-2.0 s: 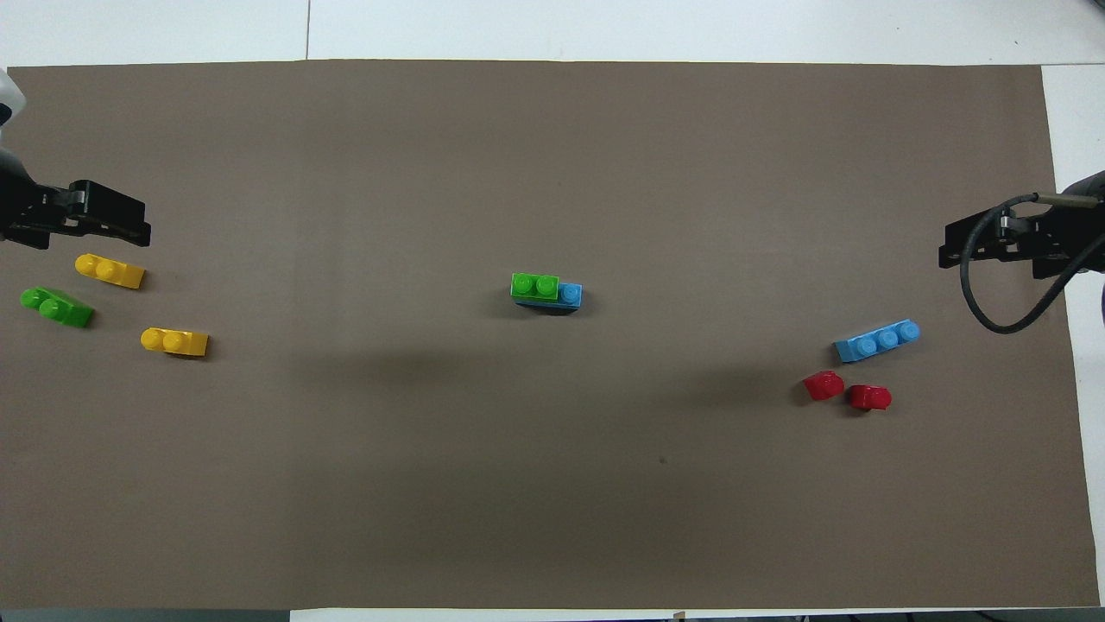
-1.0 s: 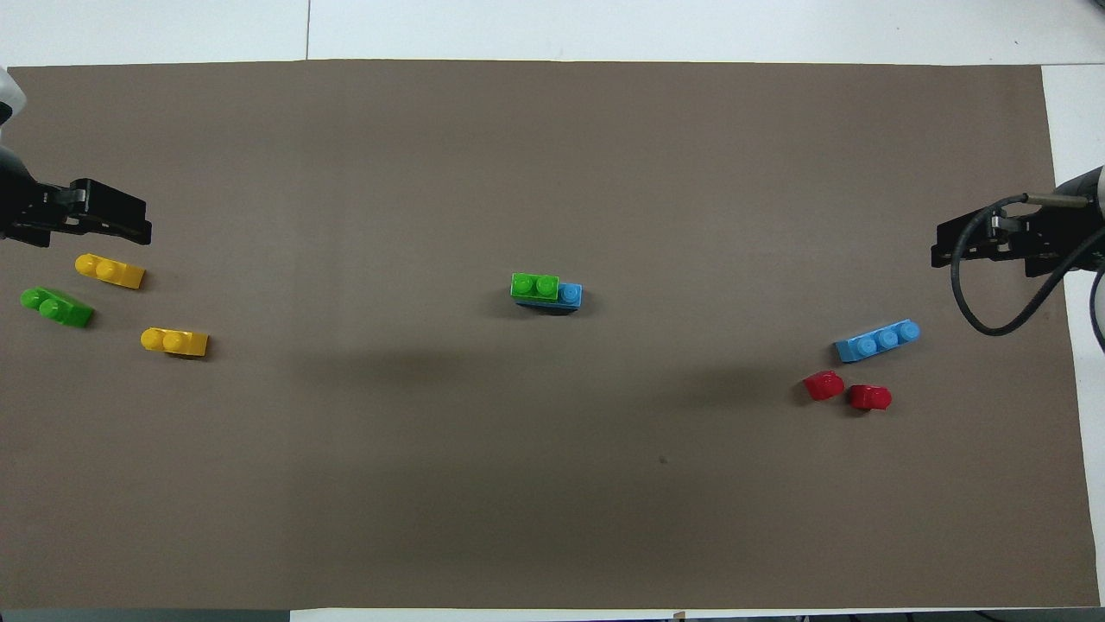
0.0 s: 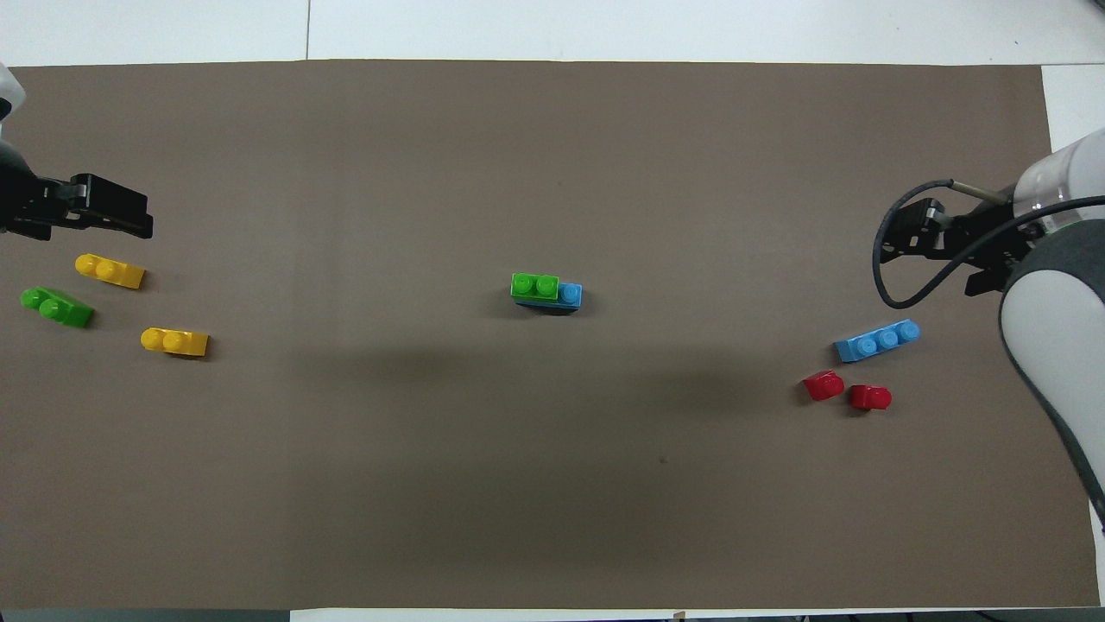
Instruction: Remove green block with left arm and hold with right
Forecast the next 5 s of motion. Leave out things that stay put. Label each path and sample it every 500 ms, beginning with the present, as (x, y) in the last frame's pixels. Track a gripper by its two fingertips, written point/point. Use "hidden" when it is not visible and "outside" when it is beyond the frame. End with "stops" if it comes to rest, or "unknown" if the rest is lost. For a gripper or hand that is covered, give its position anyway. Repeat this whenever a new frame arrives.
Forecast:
robot's left gripper: (141, 225)/(44, 227) (148, 218)/(53, 221) (160, 220)/(67, 232) (221, 225)/(142, 261) (322, 242)/(268, 303) (394, 254)/(371, 328) (453, 258)/(447, 330) (481, 257)/(486, 325) (517, 255)/(524, 320) (517, 257)/(524, 320) (522, 268)/(527, 315)
robot's right gripper: (964, 284)/(882, 254) (825, 308)/(777, 245) (724, 308)/(711, 234) (668, 313)/(665, 244) (631, 314)/(632, 250) (611, 320)/(612, 259) (586, 324)/(588, 264) (577, 321)/(580, 265) (570, 306)/(571, 284) stops

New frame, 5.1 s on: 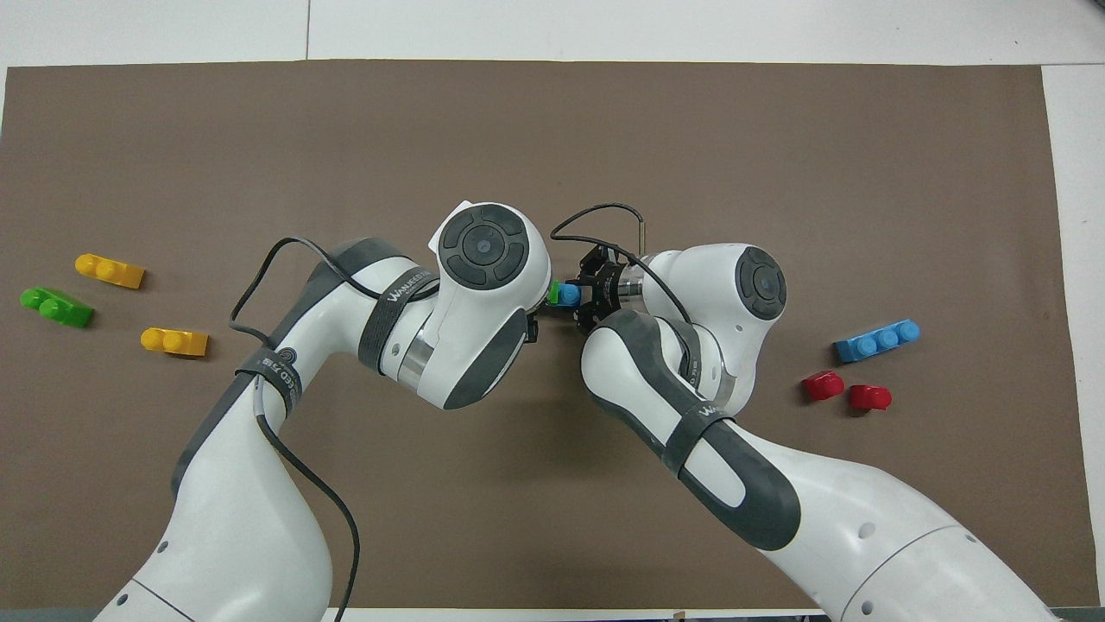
green block: (539, 292) (531, 281) (516, 266) (423, 242) (320, 231) (245, 244) (234, 252) (222, 254) stops
long blue block: (549, 295) (549, 293) (549, 290) (554, 286) (621, 248) (788, 230) (806, 250) (811, 261) stops
robot's left gripper: (524, 274)/(527, 308) (525, 277)/(527, 300) (500, 250)/(503, 275) (414, 228)/(414, 254) (307, 213)/(302, 238) (238, 226)/(227, 248) (218, 236)/(205, 255) (215, 237)/(202, 257) (215, 235)/(203, 254) (225, 222)/(199, 259) (194, 186)/(148, 236)
robot's right gripper: (570, 306)/(572, 284) (571, 305)/(572, 283) (572, 301)/(573, 279) (573, 300)/(574, 278) (638, 254)/(638, 231) (805, 242)/(803, 218) (834, 267)/(833, 245) (827, 272)/(826, 250) (830, 277)/(828, 228) (905, 245)/(882, 181) (968, 249)/(907, 197)

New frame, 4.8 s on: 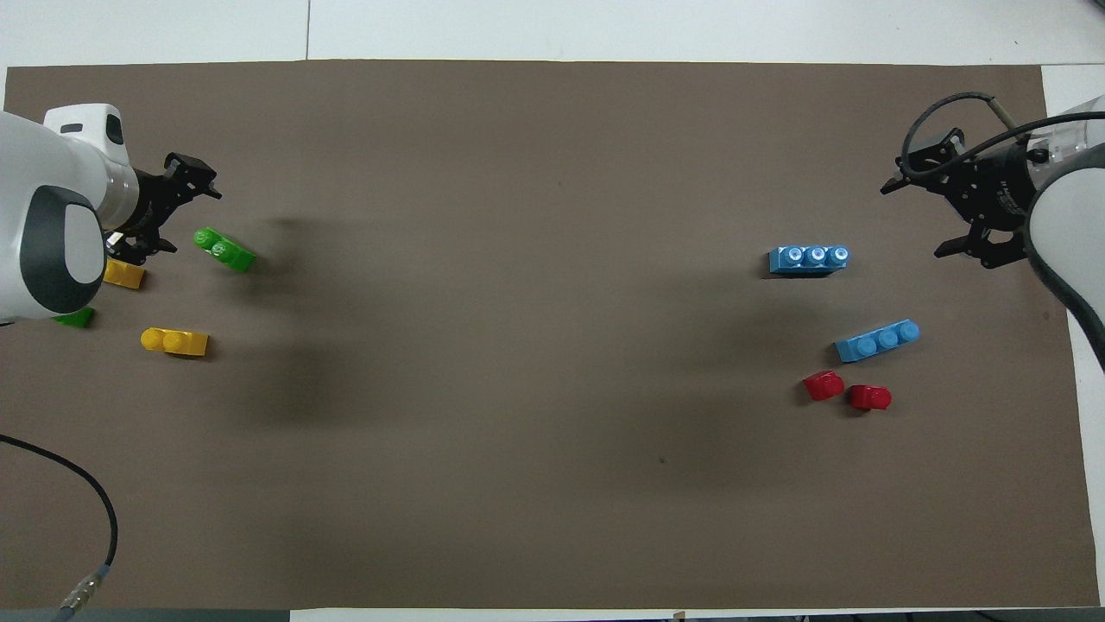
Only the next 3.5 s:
robot's left gripper: (209, 192)/(168, 242) (165, 187)/(102, 232) (116, 235)/(28, 253) (102, 263)/(7, 274) (112, 263)/(17, 273) (114, 264)/(20, 274) (106, 264)/(10, 273) (112, 257)/(17, 266)
robot's right gripper: (940, 246)/(890, 189) (1020, 266)/(937, 238) (1030, 264)/(937, 255) (1047, 262)/(953, 255) (1050, 262)/(955, 255) (1048, 262)/(953, 256) (1055, 263)/(960, 255) (1057, 263)/(962, 255)

